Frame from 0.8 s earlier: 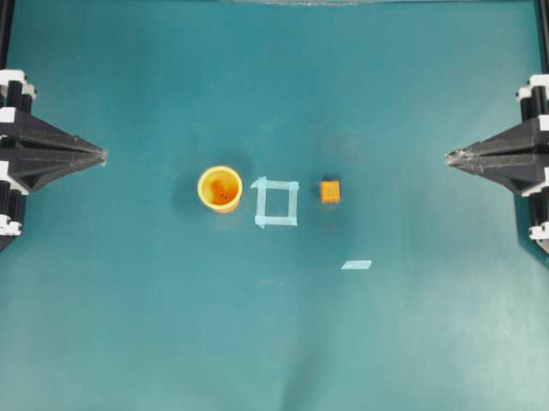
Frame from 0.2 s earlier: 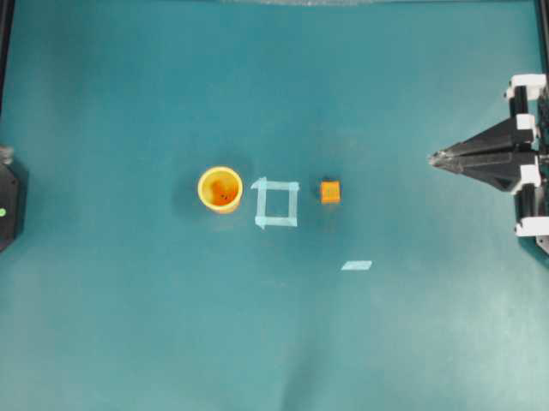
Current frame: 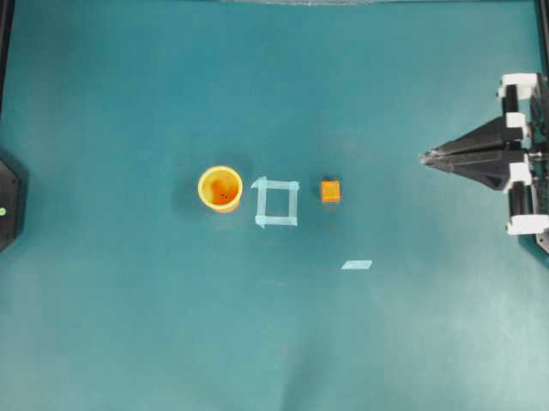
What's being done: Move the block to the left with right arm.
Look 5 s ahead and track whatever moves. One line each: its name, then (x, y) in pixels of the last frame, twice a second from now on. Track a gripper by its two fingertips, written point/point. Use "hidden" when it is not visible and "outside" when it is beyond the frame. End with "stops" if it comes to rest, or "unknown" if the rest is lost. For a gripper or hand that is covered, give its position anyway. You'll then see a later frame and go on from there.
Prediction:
orange block: (330, 191) (330, 191) (330, 190) (330, 189) (318, 183) (261, 167) (172, 154) (111, 158) (81, 158) (80, 160) (94, 168)
robot's right gripper: (433, 170)/(432, 149) (382, 194)/(383, 146) (331, 210)/(334, 157) (329, 217)/(330, 168) (327, 200)/(330, 164) (274, 186)/(278, 142) (161, 175)/(166, 126) (108, 180)/(113, 133) (73, 178)/(80, 131) (73, 179)/(81, 133) (91, 185)/(99, 141)

